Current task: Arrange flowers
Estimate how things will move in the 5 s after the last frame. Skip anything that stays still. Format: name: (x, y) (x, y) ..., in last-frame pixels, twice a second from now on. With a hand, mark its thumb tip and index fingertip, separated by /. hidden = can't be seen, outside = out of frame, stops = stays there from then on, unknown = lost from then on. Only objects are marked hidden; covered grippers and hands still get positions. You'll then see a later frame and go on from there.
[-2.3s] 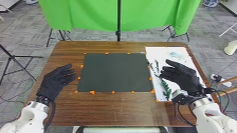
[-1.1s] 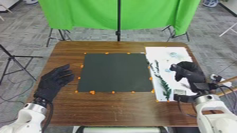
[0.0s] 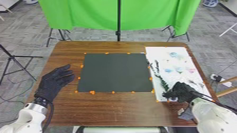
green fern leaf: (166, 89) (166, 89) (166, 89) (166, 89) (168, 84) (171, 77) (146, 62) (109, 64) (103, 74) (98, 81) (96, 81)
left hand: (70, 65)/(73, 71) (70, 66)/(73, 72) (70, 66)/(73, 72) (71, 67)/(74, 73) (69, 67)/(72, 73) (65, 66)/(67, 72) (50, 72)/(52, 78) (49, 76)/(52, 82) (54, 74)/(56, 80) (58, 73)/(60, 79) (60, 73)/(62, 79)
right hand: (163, 95)/(171, 91) (162, 95)/(170, 89) (161, 95)/(168, 88) (163, 96)/(166, 91) (165, 92)/(166, 87) (167, 83)/(168, 79) (143, 68)/(143, 63) (105, 69)/(107, 64) (99, 80)/(100, 75) (95, 87)/(95, 81) (93, 87)/(92, 81)

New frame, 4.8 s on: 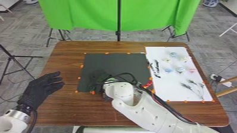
branched sprig with buds: (195, 88) (195, 88) (195, 88) (195, 88) (195, 88) (195, 88) (196, 88) (196, 84) (196, 75) (158, 75) (121, 79)
left hand: (60, 73)/(62, 79) (61, 74)/(63, 79) (61, 74)/(63, 79) (57, 76)/(59, 82) (56, 76)/(59, 82) (56, 77)/(58, 83) (56, 77)/(59, 83) (57, 77)/(59, 83) (57, 78)/(59, 83) (58, 78)/(61, 84) (60, 78)/(62, 84)
right hand: (93, 87)/(93, 81) (93, 87)/(91, 81) (92, 86)/(91, 76) (110, 54)/(117, 48) (178, 55)/(188, 50) (195, 76)/(207, 71) (196, 89)/(207, 84) (199, 88)/(206, 84) (201, 79)/(205, 76) (162, 78)/(165, 75) (123, 81)/(125, 76)

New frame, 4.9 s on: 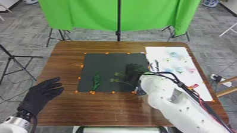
branched sprig with buds: (121, 79) (117, 79) (114, 81) stops
dark forked sprig: (154, 68) (154, 68) (154, 68) (154, 68) (154, 68) (154, 68) (154, 68) (154, 68) (152, 66) (150, 64) (145, 66)
right hand: (124, 81)/(126, 76) (119, 82)/(120, 77) (114, 85)/(115, 79) (114, 86)/(115, 76) (111, 72)/(119, 65) (140, 55)/(149, 51) (151, 70)/(158, 64) (151, 71)/(156, 66) (149, 69)/(153, 65) (148, 67)/(150, 63) (143, 69)/(145, 65)

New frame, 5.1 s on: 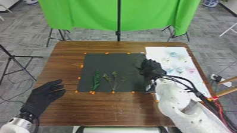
dark forked sprig: (142, 71) (133, 79) (130, 80) (130, 80) (130, 81) (130, 81) (130, 81) (130, 81) hidden hidden hidden
blue flower with yellow centre: (169, 70) (169, 70) (169, 70) hidden hidden (169, 70) (170, 70) (151, 67) (103, 69) (98, 75) (93, 82)
left hand: (61, 81)/(63, 86) (62, 81)/(64, 86) (62, 80)/(64, 86) (62, 80)/(64, 86) (62, 80)/(64, 86) (61, 80)/(63, 86) (59, 79)/(61, 85) (53, 74)/(55, 79) (53, 69)/(55, 75) (57, 69)/(59, 74) (61, 68)/(63, 74)
right hand: (140, 73)/(141, 69) (132, 82)/(134, 76) (133, 80)/(135, 73) (143, 71)/(145, 63) (153, 62)/(156, 54) (166, 73)/(168, 64) (169, 73)/(170, 68) (150, 69)/(152, 64) (104, 71)/(103, 65) (98, 75)/(97, 67) (93, 79)/(91, 70)

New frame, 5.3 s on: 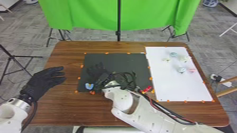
pale mint-white flower: (181, 70) (181, 70) hidden (181, 70) (181, 70) hidden hidden hidden (172, 69) (133, 60) (100, 54)
left hand: (63, 68)/(65, 74) (58, 69)/(60, 76) (54, 72)/(57, 78) (53, 74)/(55, 80) (53, 75)/(55, 80) (53, 75)/(55, 81) (52, 75)/(55, 81) (52, 75)/(55, 81) (53, 75)/(55, 81) (54, 72)/(57, 78) (58, 71)/(60, 77)
right hand: (90, 81)/(87, 71) (92, 74)/(90, 64) (133, 67)/(133, 56) (169, 70)/(171, 61) (177, 76)/(178, 68) (176, 73)/(178, 68) (173, 70)/(175, 62) (174, 72)/(176, 66) (166, 73)/(169, 67) (130, 63)/(130, 57) (98, 57)/(96, 50)

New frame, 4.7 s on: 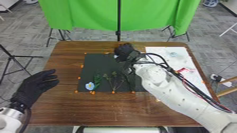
pale mint-white flower: (117, 57) (97, 57) (93, 61) (94, 61) hidden hidden (97, 67) stops
left hand: (55, 71)/(57, 76) (59, 70)/(62, 76) (62, 68)/(64, 74) (62, 67)/(64, 73) (63, 67)/(65, 73) (61, 69)/(63, 75) (59, 71)/(61, 77) (58, 74)/(60, 80) (57, 76)/(60, 82) stops
right hand: (116, 59)/(115, 53) (96, 60)/(92, 52) (92, 64)/(87, 56) (93, 65)/(89, 57) (95, 68)/(91, 60) (98, 59)/(95, 49) (102, 47)/(100, 34) (148, 56)/(150, 42) (193, 70)/(198, 56) (192, 79)/(195, 68) (187, 75)/(188, 65)

